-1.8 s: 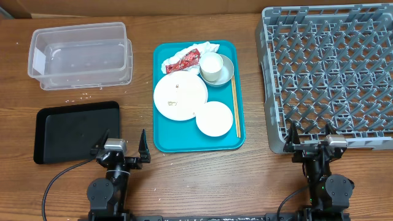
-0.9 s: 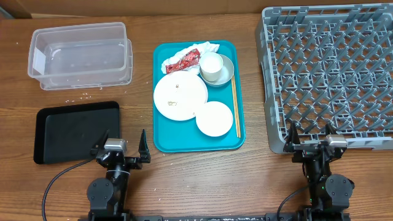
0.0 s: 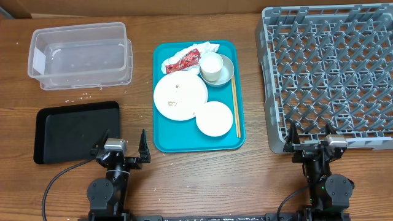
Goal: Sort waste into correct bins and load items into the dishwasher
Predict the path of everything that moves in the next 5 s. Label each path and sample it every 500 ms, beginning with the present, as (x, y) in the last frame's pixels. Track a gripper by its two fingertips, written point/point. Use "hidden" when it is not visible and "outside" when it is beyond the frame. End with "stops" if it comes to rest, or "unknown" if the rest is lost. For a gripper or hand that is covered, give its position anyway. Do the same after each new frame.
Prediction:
robot's left gripper: (109, 129)/(142, 130) (109, 129)/(142, 130) (109, 129)/(142, 130) (109, 129)/(142, 130) (109, 129)/(142, 130) (109, 129)/(142, 130) (109, 129)/(142, 130) (109, 129)/(142, 130) (113, 119)/(146, 127) (111, 109)/(149, 122) (135, 61)/(165, 64)

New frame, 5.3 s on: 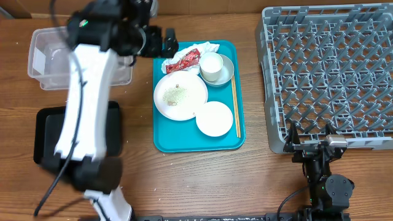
robot's left gripper: (145, 45)/(177, 45) (157, 47)/(185, 48) (164, 39)/(191, 41) (172, 52)/(185, 54) (171, 62)/(186, 66) (172, 64)/(185, 68) (170, 66)/(183, 70) (171, 66)/(182, 70) (172, 62)/(183, 66) (172, 62)/(183, 66) (172, 66)/(182, 70)

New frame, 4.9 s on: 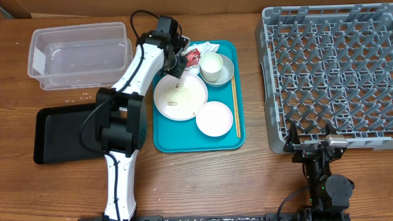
red wrapper: (184, 61) (185, 60) (187, 61) (174, 46) (120, 23) (103, 56) (99, 63) stops
robot's left gripper: (171, 67)/(182, 71) (176, 66)/(179, 67) (180, 68)/(180, 68) (177, 55)/(177, 55) (101, 28)/(101, 28) (82, 46)/(87, 29) (105, 35)/(108, 31) (166, 35)/(179, 32) (173, 34)/(186, 34) (174, 54)/(190, 56) (178, 64)/(189, 67)

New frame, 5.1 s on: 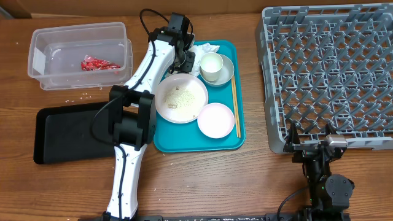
crumpled white napkin: (183, 60) (174, 40) (128, 38) (78, 57) (77, 61) stops
crumpled white napkin: (198, 57) (198, 57) (198, 57) (198, 57) (198, 57) (198, 57) (198, 57) (198, 57) (189, 55) (154, 42) (83, 52)
robot's left gripper: (180, 65)/(188, 67) (178, 49)/(178, 49) (119, 27)/(119, 27) (70, 58)/(78, 28) (109, 36)/(127, 17) (163, 30)/(183, 25) (176, 58)/(193, 55) (180, 59)/(196, 60) (183, 65)/(183, 65) (138, 35)/(138, 35) (79, 43)/(79, 42)

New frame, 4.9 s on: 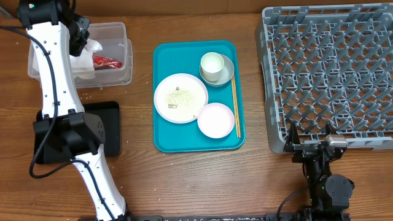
crumpled white napkin: (82, 50) (90, 62) stops
robot's left gripper: (81, 43)/(81, 43) (72, 52)/(80, 27) (56, 59)/(72, 35) (84, 54)/(109, 37) (49, 92)/(82, 61) (27, 115)/(47, 77) (27, 111)/(44, 73) (22, 116)/(35, 78) stops
robot's right gripper: (293, 123)/(326, 124) (293, 123)/(326, 124) (293, 123)/(326, 124) (293, 123)/(326, 124) (293, 123)/(326, 124) (293, 123)/(326, 124) (293, 123)/(326, 124) (294, 120)/(329, 119) (311, 141)/(358, 129) (319, 80)/(366, 67) (274, 47)/(294, 30)

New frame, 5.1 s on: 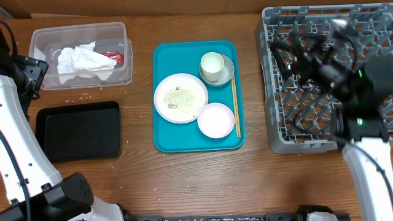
pale pink bowl: (216, 120) (216, 120) (216, 120) (216, 120) (216, 119) (242, 93) (286, 52) (321, 22) (321, 35) (320, 48) (321, 52)
robot's right gripper: (269, 44)/(286, 36) (213, 88)/(239, 83) (195, 133)/(217, 116) (205, 137)/(218, 126) (207, 133)/(208, 133) (211, 73)/(211, 73) (313, 6)/(313, 6) (330, 20)/(330, 20) (327, 17)/(327, 17) (333, 26)/(334, 41) (352, 28)/(360, 38)

